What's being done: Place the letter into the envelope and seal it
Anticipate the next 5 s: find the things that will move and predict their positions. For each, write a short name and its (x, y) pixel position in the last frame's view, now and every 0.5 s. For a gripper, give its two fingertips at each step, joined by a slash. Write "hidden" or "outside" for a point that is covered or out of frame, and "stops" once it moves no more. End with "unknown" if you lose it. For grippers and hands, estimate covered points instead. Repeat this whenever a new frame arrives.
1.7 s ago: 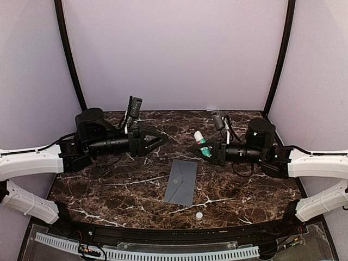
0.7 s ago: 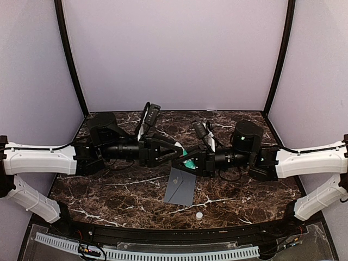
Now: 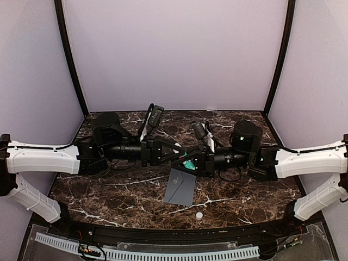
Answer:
green and white glue stick: (185, 158) (185, 160) (184, 161) (184, 157) (184, 152) (184, 148) (184, 148) (183, 149) (180, 149) (172, 146) (170, 145)
robot's left gripper: (184, 151)/(184, 152) (184, 150)/(184, 152) (184, 152)/(184, 153) (184, 150)/(185, 152) (184, 146)/(185, 151) (186, 143)/(185, 145) (185, 143)/(185, 144) (185, 144)/(184, 145) (183, 143)/(182, 144) (171, 139)/(174, 139) (171, 142)/(173, 142)
robot's right gripper: (172, 165)/(172, 162) (179, 164)/(180, 156) (188, 172)/(188, 166) (186, 171)/(186, 169) (187, 157)/(187, 155) (183, 162)/(183, 160) (183, 162)/(182, 159) (183, 168)/(181, 166) (180, 163)/(180, 161) (169, 155)/(173, 154) (169, 156)/(181, 151)

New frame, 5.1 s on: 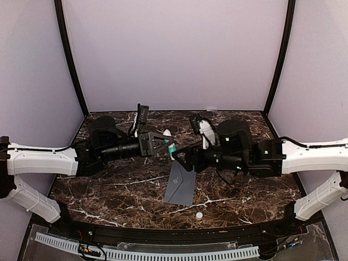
green and white glue stick: (171, 145) (167, 145) (163, 146) (162, 146) (162, 145) (163, 144) (165, 142) (165, 144) (162, 142) (162, 145) (162, 146)
robot's left gripper: (171, 140)/(172, 139) (169, 138)/(167, 139) (166, 139)/(163, 140) (165, 138)/(162, 140) (165, 138)/(162, 140) (166, 138)/(164, 140) (168, 135)/(170, 137) (166, 136)/(168, 138) (165, 134)/(163, 137) (166, 137)/(163, 140) (166, 138)/(163, 141)
robot's right gripper: (174, 153)/(187, 148) (182, 162)/(182, 155) (169, 170)/(165, 162) (166, 168)/(162, 163) (164, 166)/(162, 164) (165, 162)/(164, 160) (165, 157)/(167, 157) (181, 150)/(184, 144) (172, 165)/(167, 154) (164, 167)/(159, 161) (162, 165)/(160, 161)

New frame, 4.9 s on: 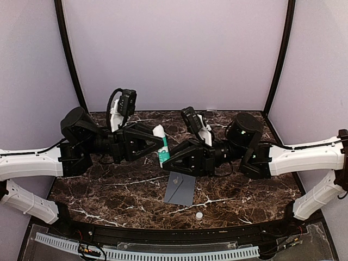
green and white glue stick: (162, 147) (163, 139) (164, 138) (167, 144) (165, 140) (162, 141) (163, 143) (164, 142) (163, 141) (162, 142) (164, 140)
robot's left gripper: (166, 138)/(163, 141) (167, 133)/(167, 135) (165, 134)/(168, 135) (168, 137)/(170, 138) (168, 132)/(167, 133) (166, 132)/(163, 135) (167, 134)/(164, 137) (168, 134)/(165, 137) (165, 128)/(167, 129) (162, 137)/(166, 137) (166, 132)/(167, 132)
robot's right gripper: (162, 165)/(160, 162) (163, 152)/(164, 150) (162, 149)/(166, 147) (167, 147)/(178, 142) (176, 153)/(175, 144) (170, 165)/(165, 157) (164, 164)/(160, 157) (162, 160)/(161, 157) (160, 146)/(163, 144) (160, 152)/(164, 150) (171, 148)/(179, 141)

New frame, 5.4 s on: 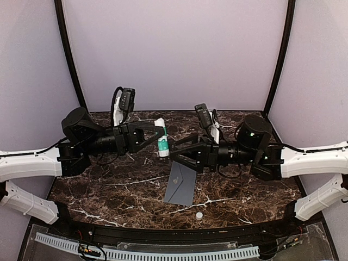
green and white glue stick: (162, 138) (161, 138) (161, 138) (159, 132) (157, 135) (160, 144) (160, 150) (164, 158) (166, 160) (166, 160) (169, 152)
robot's left gripper: (165, 129)/(163, 130) (164, 129)/(162, 131) (164, 129)/(162, 131) (162, 126)/(162, 127) (158, 130)/(161, 130) (162, 138)/(165, 138) (163, 144)/(164, 146) (166, 152)/(169, 154) (169, 153)/(171, 155) (168, 154)/(171, 157) (166, 159)/(172, 165)
robot's right gripper: (170, 155)/(170, 147) (163, 157)/(161, 151) (162, 154)/(161, 152) (159, 145)/(161, 144) (155, 146)/(160, 145) (156, 153)/(167, 149) (183, 130)/(196, 127) (167, 139)/(181, 138) (160, 145)/(171, 143) (162, 147)/(166, 146) (167, 137)/(171, 137)

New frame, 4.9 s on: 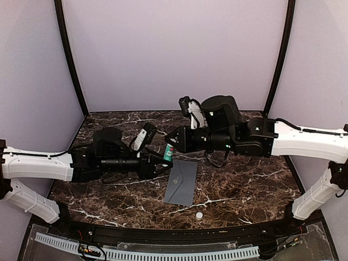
green and white glue stick: (169, 152) (170, 153) (165, 148) (152, 135) (141, 130) (138, 130) (138, 130) (143, 136) (159, 161) (168, 177) (170, 181)
small white cap: (199, 216) (199, 216) (199, 216) (199, 216) (199, 216) hidden hidden hidden (200, 171) (194, 169) (190, 170)
robot's left gripper: (166, 159)/(172, 165) (169, 159)/(172, 163) (171, 160)/(173, 163) (155, 148)/(158, 150) (138, 135)/(141, 136) (138, 136)/(140, 138) (138, 136)/(140, 138) (140, 140)/(142, 141) (160, 166)/(160, 170) (167, 183)/(167, 188) (168, 187)/(168, 192)
robot's right gripper: (167, 138)/(171, 138) (168, 138)/(171, 138) (167, 140)/(173, 140) (186, 145)/(202, 144) (195, 201)/(210, 198) (194, 216)/(206, 212) (194, 218)/(202, 214) (195, 210)/(200, 208) (202, 172)/(205, 172) (196, 169)/(197, 169) (191, 168)/(192, 168)

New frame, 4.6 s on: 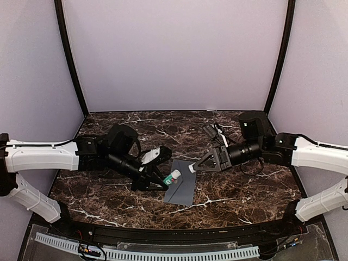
green and white glue stick: (169, 180) (170, 181) (171, 182) (172, 183) (172, 184) (171, 188) (169, 193) (165, 197) (159, 203) (160, 205) (174, 202)
small white cap: (192, 168) (189, 171) (186, 173) (183, 175) (182, 177) (181, 180) (178, 187) (173, 191) (167, 197) (168, 199) (182, 197)
robot's left gripper: (167, 184)/(167, 189) (168, 187)/(168, 192) (168, 188)/(168, 193) (168, 188)/(168, 193) (169, 188)/(168, 193) (169, 191)/(168, 195) (167, 195)/(167, 200) (163, 199)/(163, 203) (157, 204)/(157, 208) (155, 207)/(155, 211) (166, 175)/(165, 193)
robot's right gripper: (194, 167)/(195, 167) (190, 170)/(191, 170) (186, 175)/(187, 175) (184, 175)/(185, 175) (183, 176)/(184, 176) (182, 180)/(184, 180) (180, 187)/(182, 186) (173, 192)/(175, 191) (166, 199)/(168, 198) (164, 201)/(166, 199) (182, 197)/(185, 196)

